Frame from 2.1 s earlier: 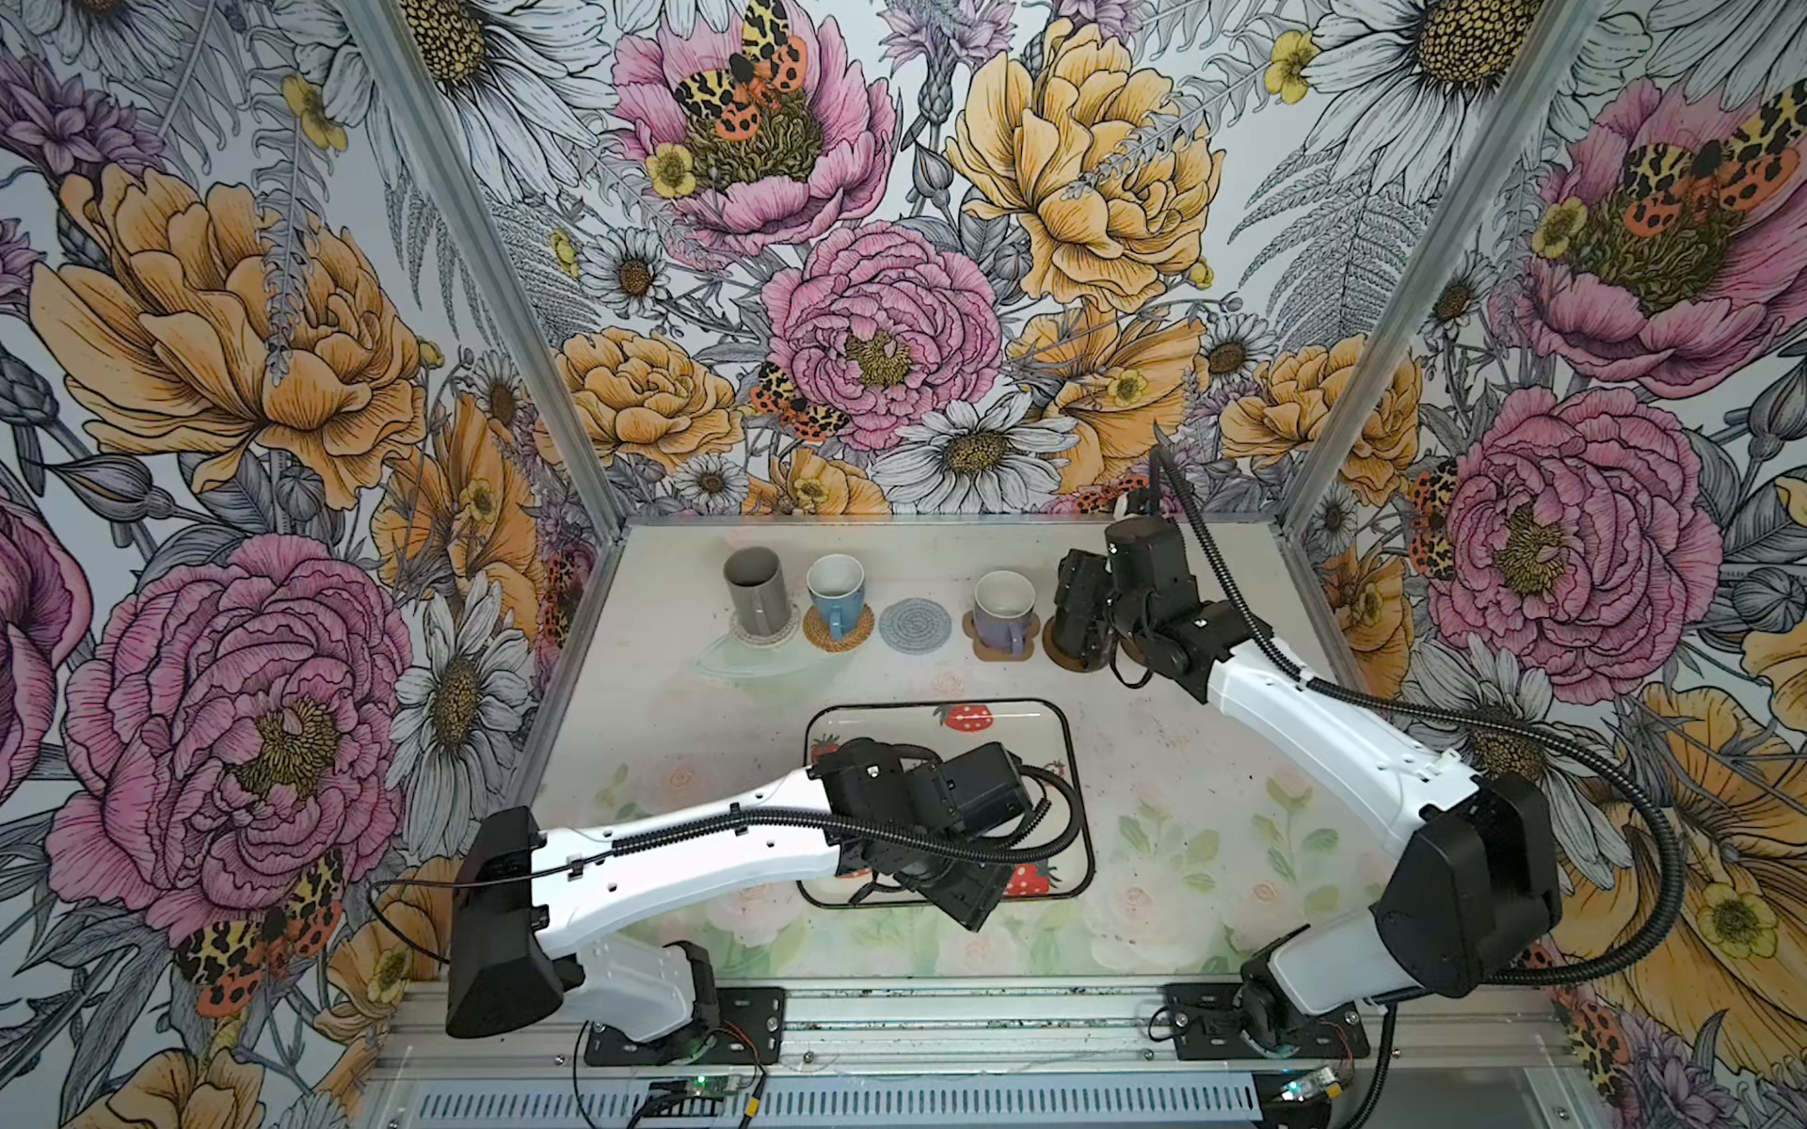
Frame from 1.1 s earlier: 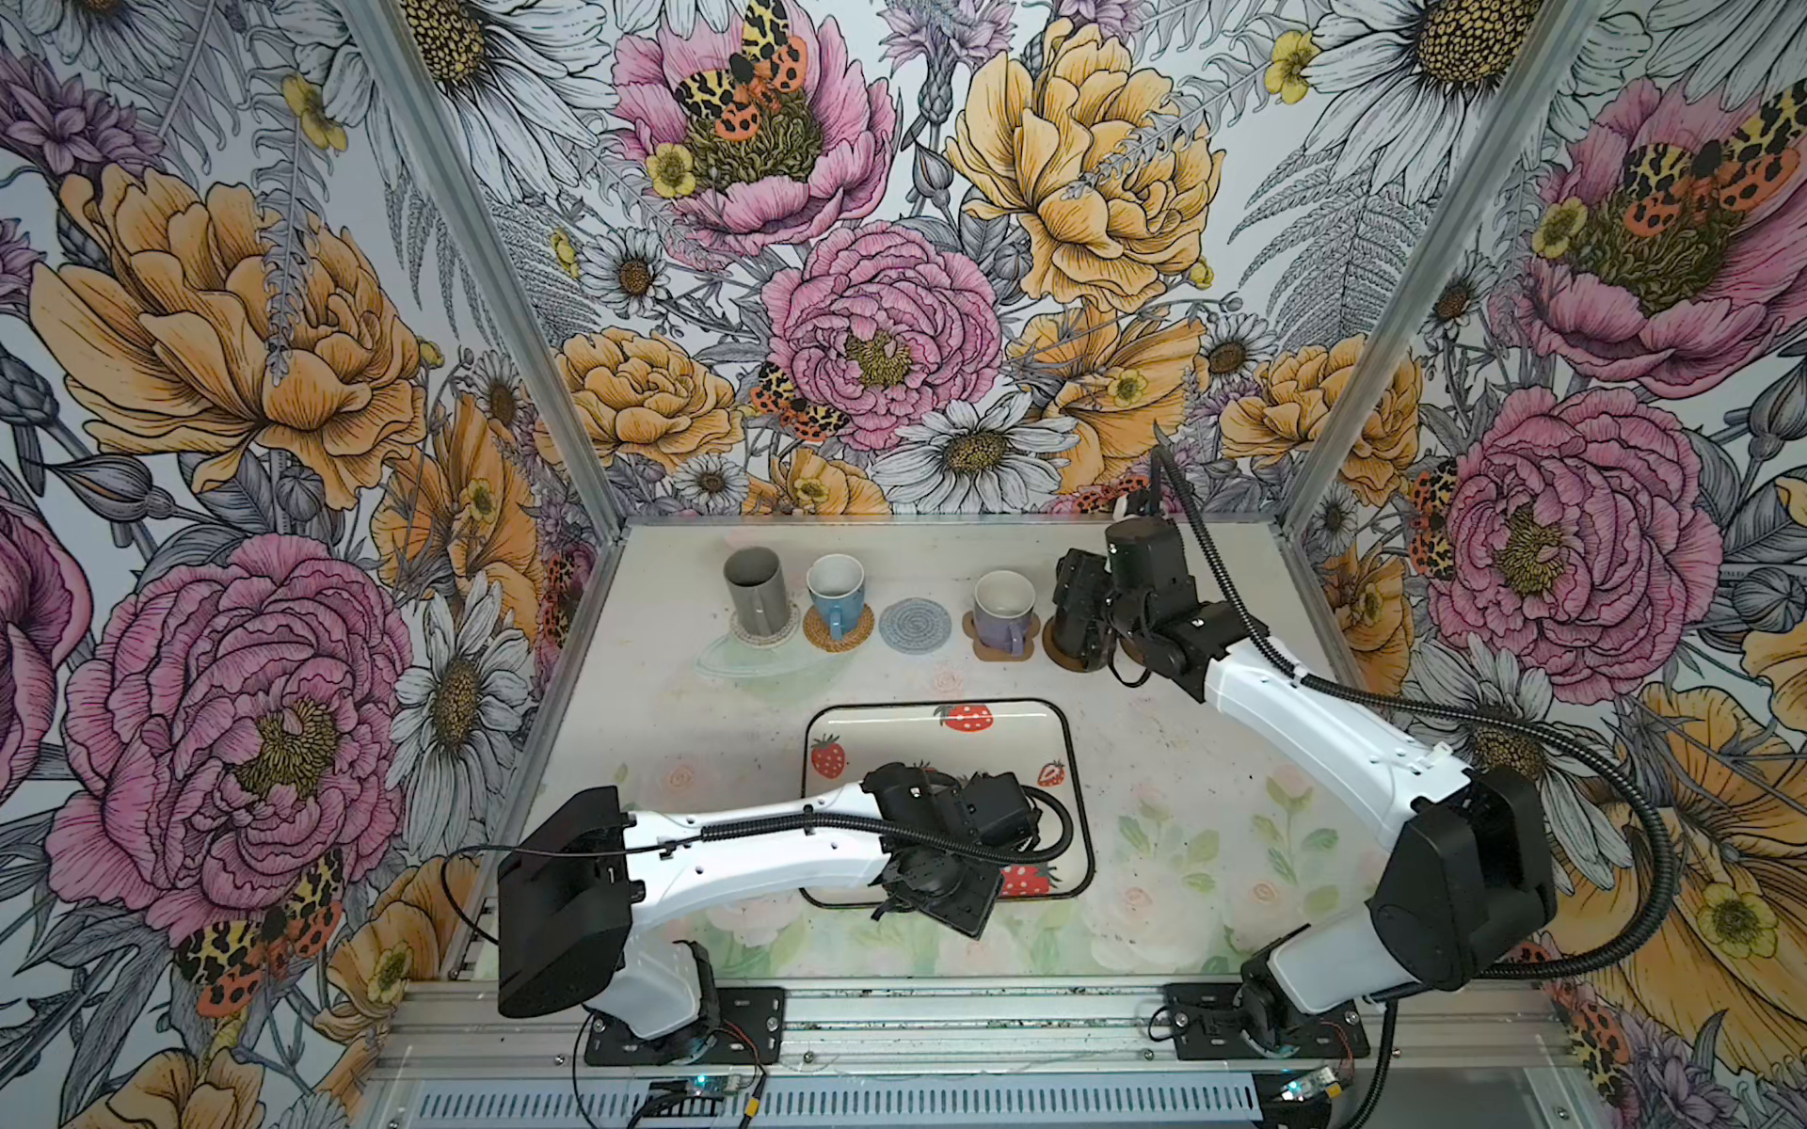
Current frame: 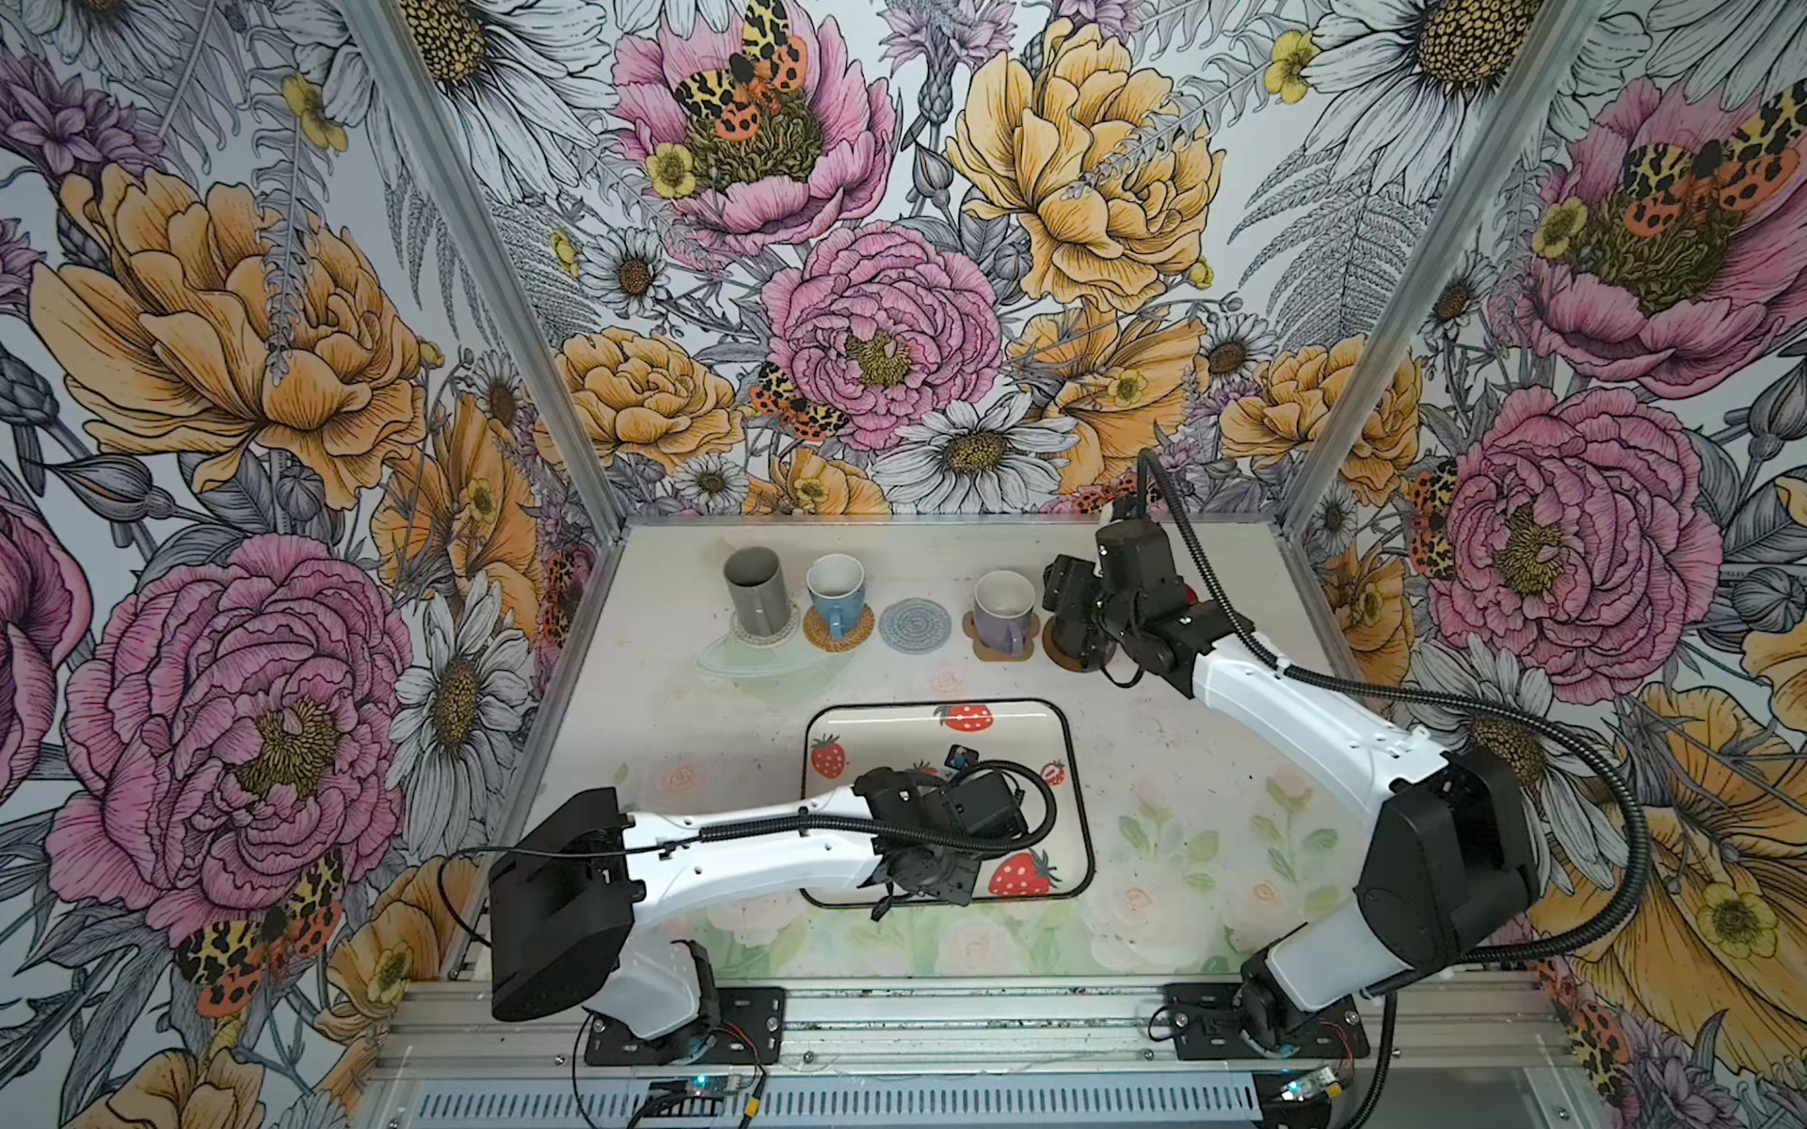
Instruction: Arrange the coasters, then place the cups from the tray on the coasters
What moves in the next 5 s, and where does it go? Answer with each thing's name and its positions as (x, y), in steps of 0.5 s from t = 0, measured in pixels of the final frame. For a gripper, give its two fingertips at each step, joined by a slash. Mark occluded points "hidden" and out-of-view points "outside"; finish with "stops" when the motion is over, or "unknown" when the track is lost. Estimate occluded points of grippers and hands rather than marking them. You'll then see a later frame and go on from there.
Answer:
left gripper: (901, 793)/(943, 810) (906, 796)/(949, 813) (919, 800)/(947, 811) (925, 800)/(939, 806) (920, 794)/(934, 800) (912, 772)/(927, 777) (908, 726)/(922, 731) (907, 675)/(921, 678) (909, 638)/(923, 641) (909, 615)/(923, 617) (911, 611)/(925, 614)

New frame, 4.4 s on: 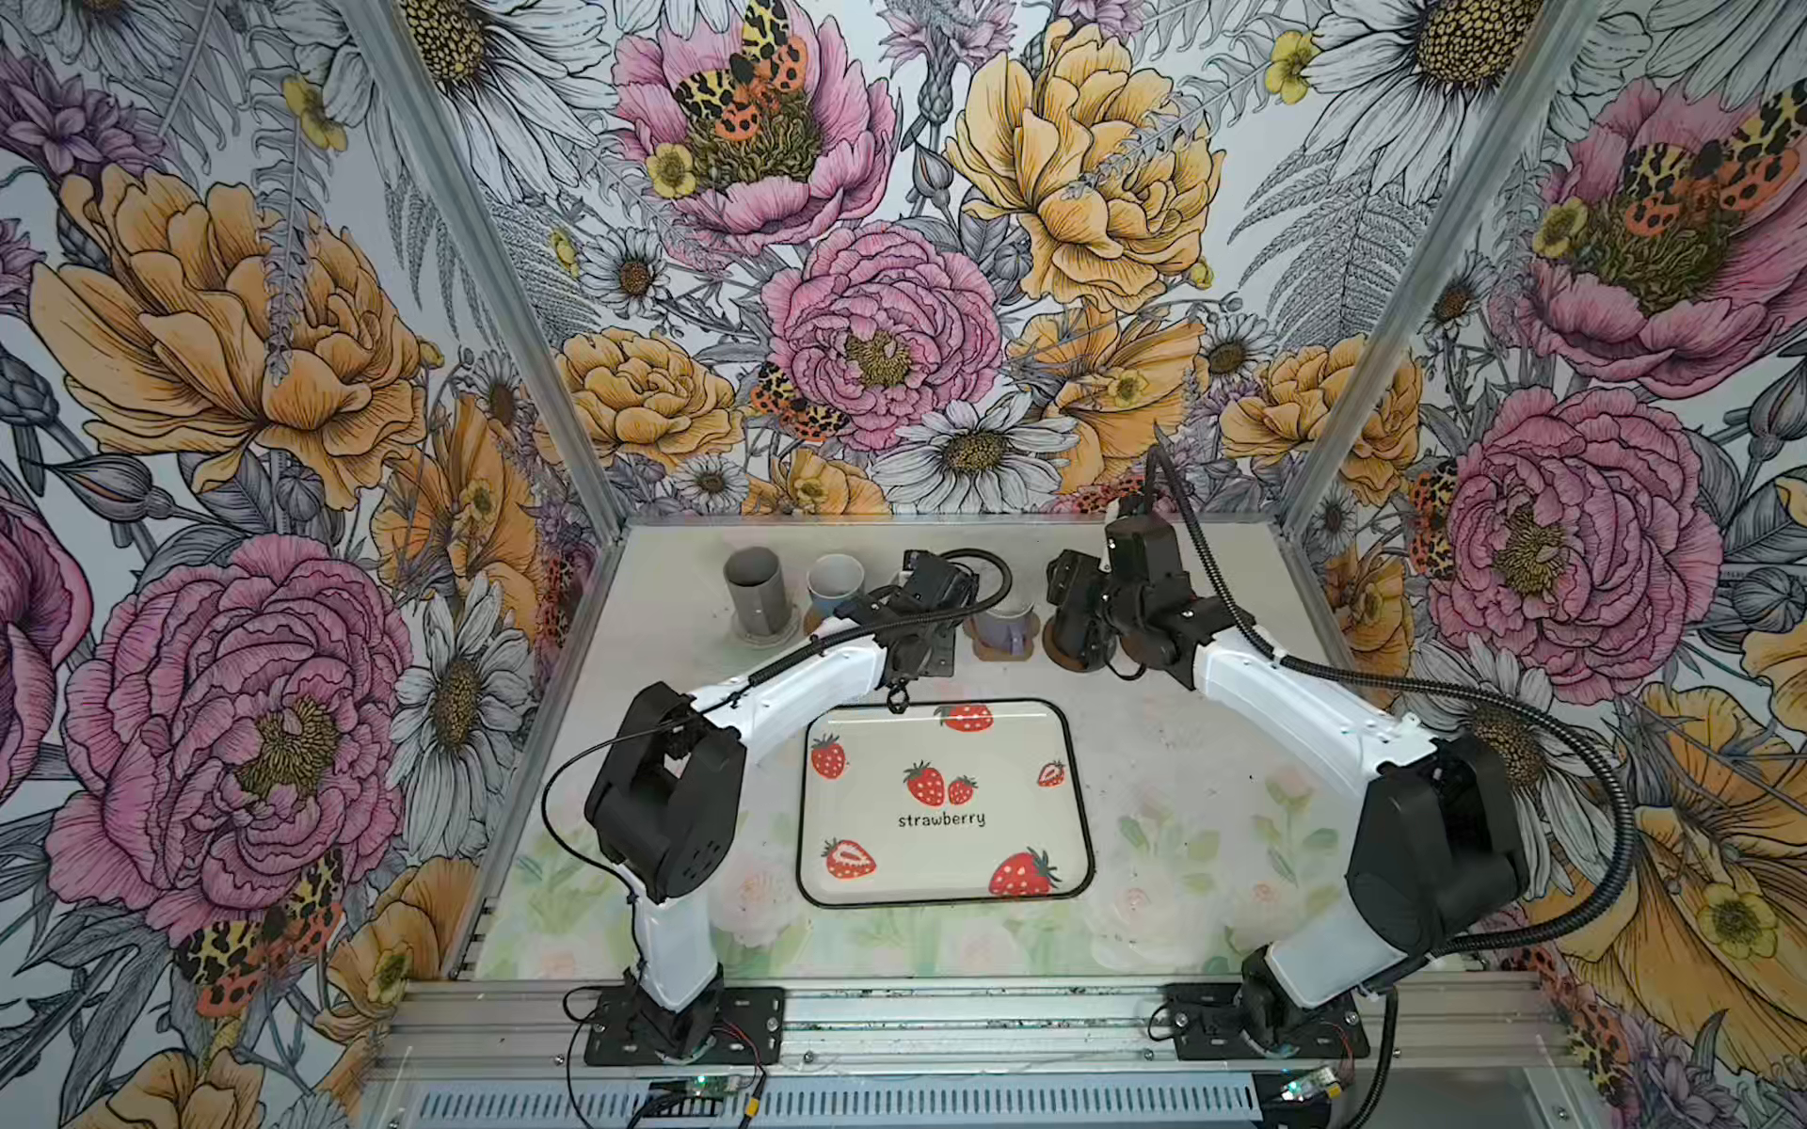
left gripper: (909, 615)/(923, 618) (910, 611)/(925, 614) (912, 608)/(926, 610) (912, 607)/(926, 610) (915, 607)/(929, 610) (915, 610)/(929, 612) (915, 610)/(929, 612) (912, 610)/(931, 612) (903, 609)/(940, 611) (897, 598)/(937, 602) (843, 593)/(889, 601)

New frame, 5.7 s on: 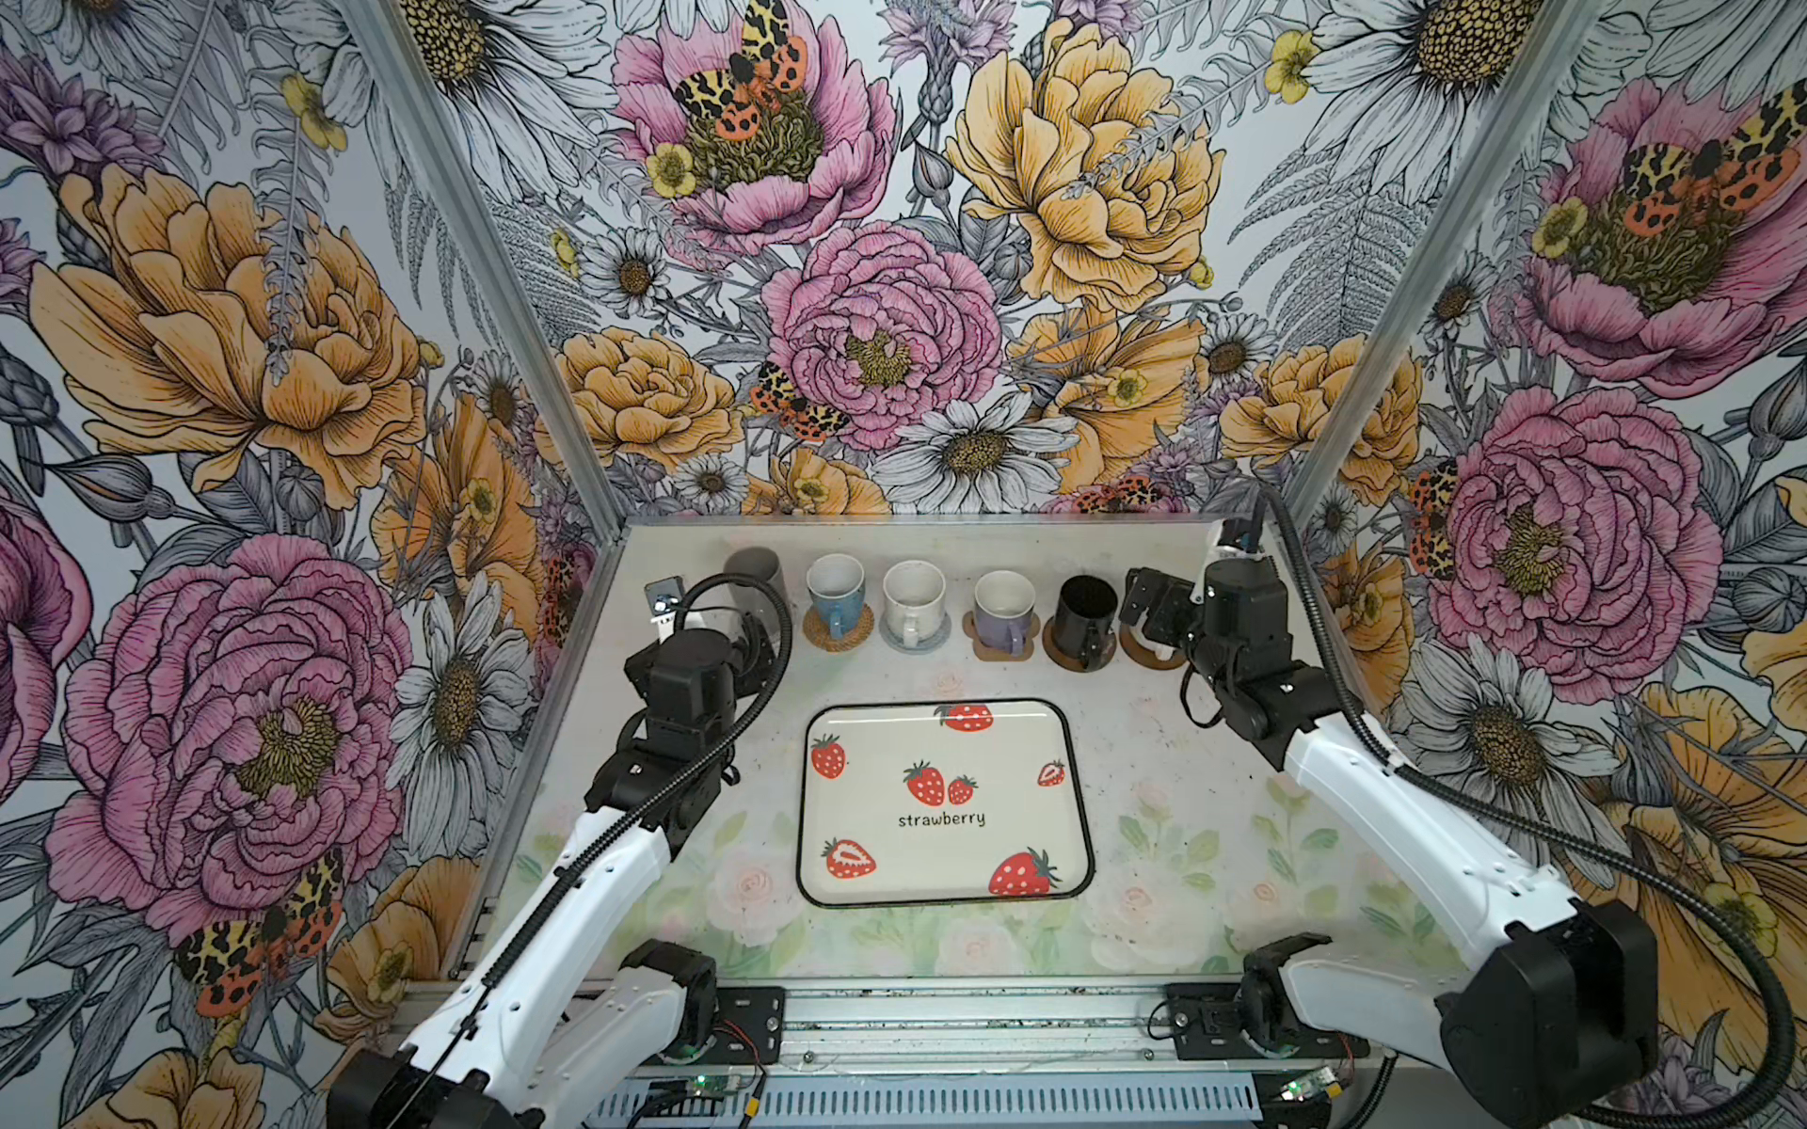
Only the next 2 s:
left gripper: (692, 632)/(759, 649) (638, 677)/(726, 672) (653, 677)/(744, 663) (662, 668)/(747, 655) (670, 659)/(750, 648)
right gripper: (1124, 621)/(1135, 576) (1160, 658)/(1180, 612) (1155, 680)/(1179, 636) (1164, 687)/(1190, 644) (1173, 693)/(1201, 653)

